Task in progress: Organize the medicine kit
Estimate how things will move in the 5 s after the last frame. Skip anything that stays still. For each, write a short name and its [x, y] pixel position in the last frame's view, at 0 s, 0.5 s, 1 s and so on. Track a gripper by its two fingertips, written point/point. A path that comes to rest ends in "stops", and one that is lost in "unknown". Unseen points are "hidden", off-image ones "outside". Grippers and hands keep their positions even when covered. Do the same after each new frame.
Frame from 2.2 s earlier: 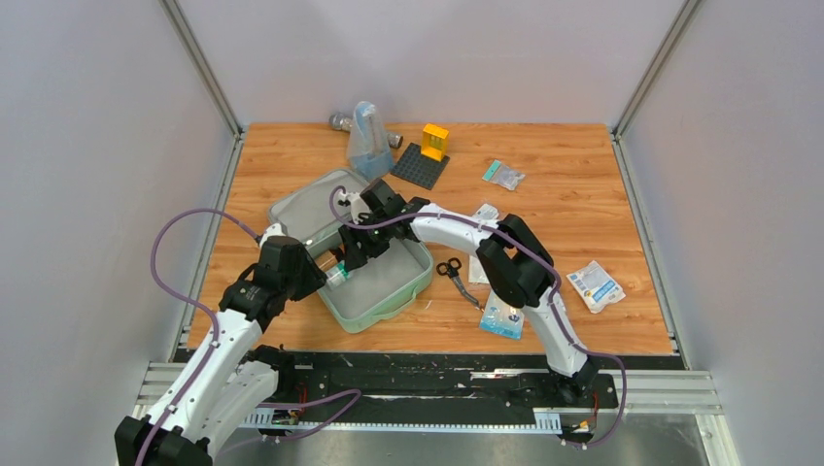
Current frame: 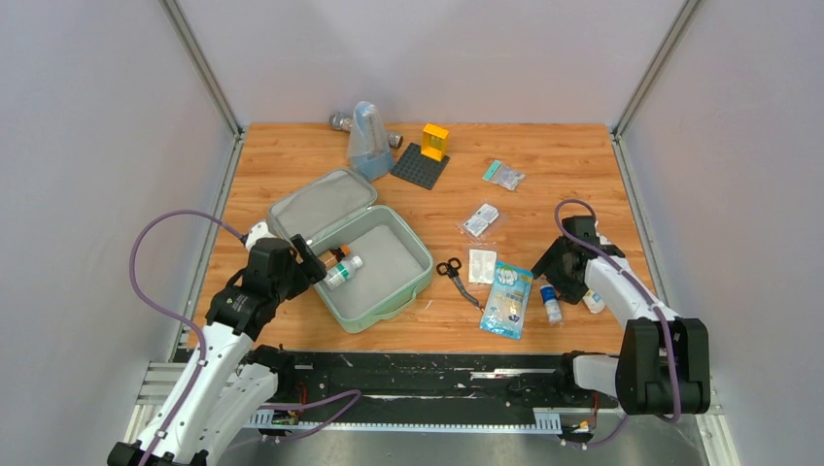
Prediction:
white bottle with blue label: [551, 305] [551, 305] [547, 304] [538, 291] [525, 267] [524, 264] [493, 254] [427, 258] [369, 273] [357, 281] [349, 285]
robot's right gripper: [538, 278]/[560, 295] [536, 277]/[561, 297] [537, 290]/[556, 305] [538, 258]/[548, 266] [519, 258]/[533, 270] [520, 257]/[531, 266] [508, 245]/[516, 251] [416, 246]/[424, 250] [360, 270]/[369, 275] [355, 274]/[362, 280] [344, 278]/[355, 287]

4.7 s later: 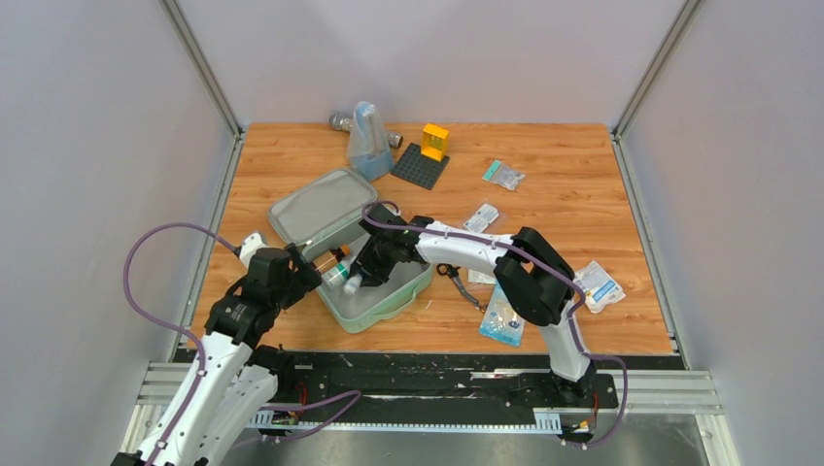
robot's left gripper: [286, 293]/[315, 273] [285, 292]/[314, 271] [286, 293]/[315, 272] [289, 293]/[317, 272] [303, 290]/[325, 275] [309, 288]/[321, 281] [305, 281]/[316, 275] [304, 283]/[321, 273] [308, 286]/[323, 277] stops
robot's right gripper: [351, 275]/[360, 282] [343, 280]/[357, 290] [341, 279]/[357, 289] [344, 261]/[363, 266] [367, 277]/[385, 274] [356, 284]/[370, 279] [354, 286]/[368, 281] [357, 277]/[372, 272] [357, 278]/[374, 271] [387, 227]/[410, 218] [406, 257]/[421, 252]

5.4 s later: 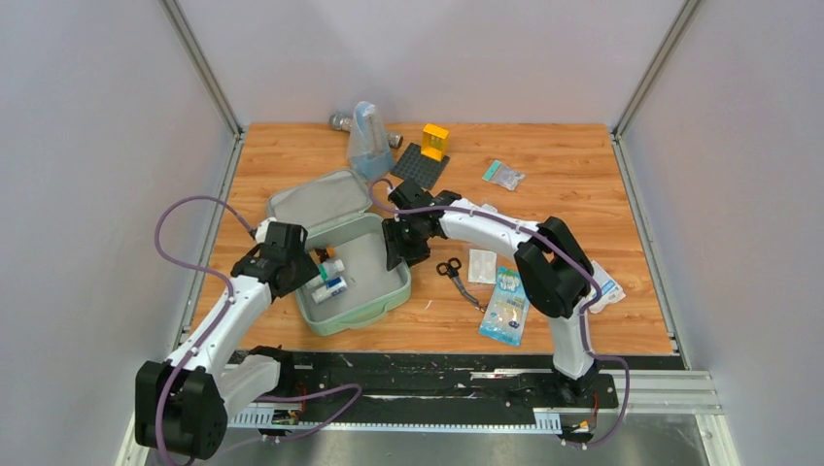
robot's left gripper: [293, 284]/[312, 272] [274, 284]/[302, 265] [273, 271]/[304, 250] [298, 263]/[327, 245] [265, 287]/[294, 262] [271, 293]/[299, 267] [274, 292]/[302, 266] [274, 291]/[301, 265] [269, 286]/[296, 260] [270, 278]/[297, 252] [288, 262]/[315, 241]
robot's right gripper: [390, 267]/[405, 266] [379, 270]/[404, 267] [437, 249]/[474, 253] [448, 267]/[471, 273] [339, 259]/[354, 257] [329, 269]/[345, 266] [323, 273]/[339, 268] [320, 276]/[336, 270] [331, 260]/[354, 250] [402, 246]/[435, 239] [465, 261]/[499, 276]

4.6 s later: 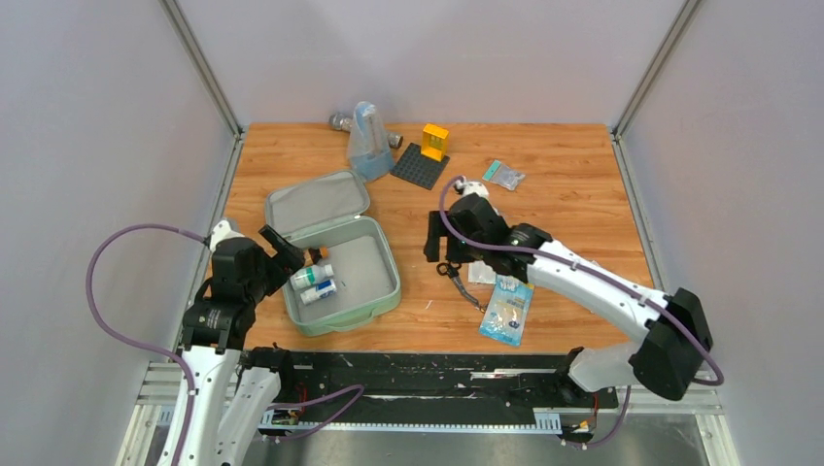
robot's left gripper: [273, 275]/[300, 250] [291, 259]/[318, 240] [294, 258]/[322, 239] stops
robot's right gripper: [425, 250]/[459, 249] [477, 265]/[509, 283] [490, 280]/[516, 301] [495, 290]/[519, 307] [501, 290]/[523, 299] [487, 277]/[514, 285] [473, 298]/[492, 303] [474, 305]/[487, 307] [469, 304]/[481, 304] [472, 303]/[484, 303] [472, 303]/[488, 303]

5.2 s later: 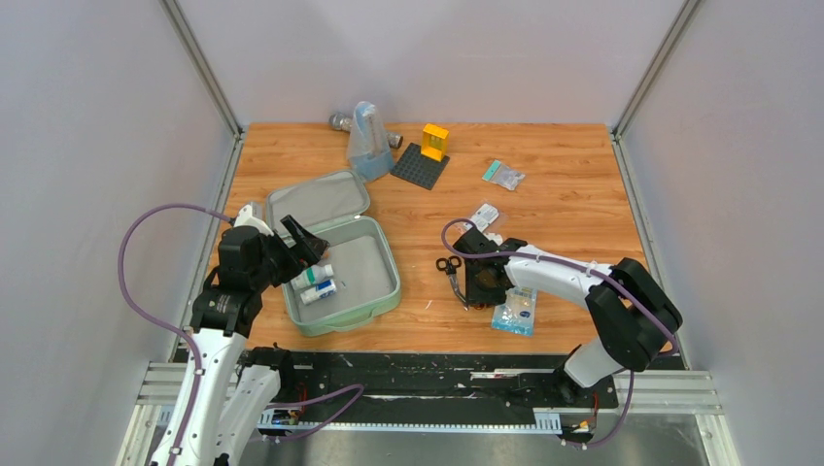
robot's left gripper: [299, 261]/[326, 243] [299, 261]/[326, 243] [300, 261]/[327, 243] [302, 261]/[329, 244] [302, 261]/[329, 244] [301, 262]/[329, 244] [302, 262]/[329, 245] [315, 260]/[344, 247] [390, 254]/[422, 261] [429, 280]/[456, 295] [433, 301]/[454, 314]
robot's right gripper: [474, 303]/[488, 303] [475, 303]/[487, 303] [469, 294]/[480, 294] [436, 303]/[447, 301] [434, 310]/[445, 308] [434, 312]/[446, 309] [433, 311]/[447, 308] [442, 286]/[462, 286] [476, 274]/[499, 286] [506, 272]/[527, 291] [504, 274]/[525, 293]

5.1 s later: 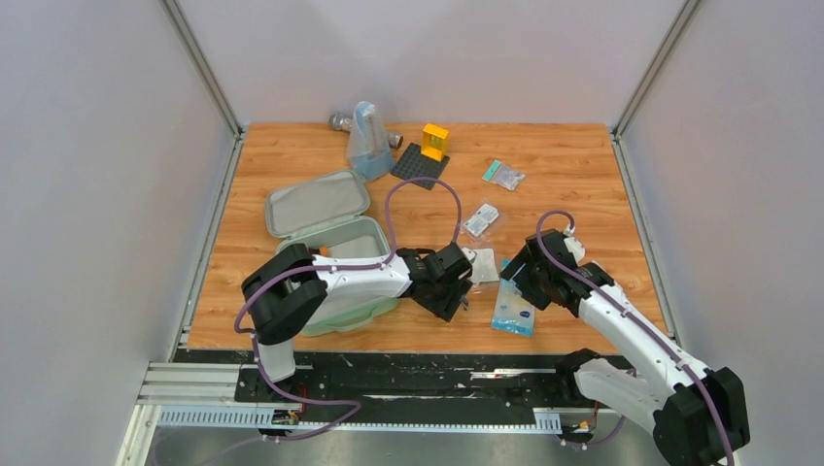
robot's left gripper: [430, 304]/[450, 317] [431, 307]/[445, 315] [430, 307]/[442, 314] [433, 307]/[439, 311] [426, 270]/[433, 274] [344, 275]/[352, 275] [321, 301]/[329, 299] [317, 304]/[324, 301] [304, 312]/[332, 299] [314, 284]/[348, 271] [384, 260]/[419, 258]
robot's right gripper: [503, 275]/[524, 293] [501, 277]/[522, 294] [499, 279]/[519, 296] [498, 279]/[518, 296] [497, 279]/[517, 295] [494, 275]/[514, 291] [492, 276]/[512, 291] [491, 277]/[511, 292] [486, 274]/[507, 288] [483, 265]/[513, 282] [501, 261]/[532, 284]

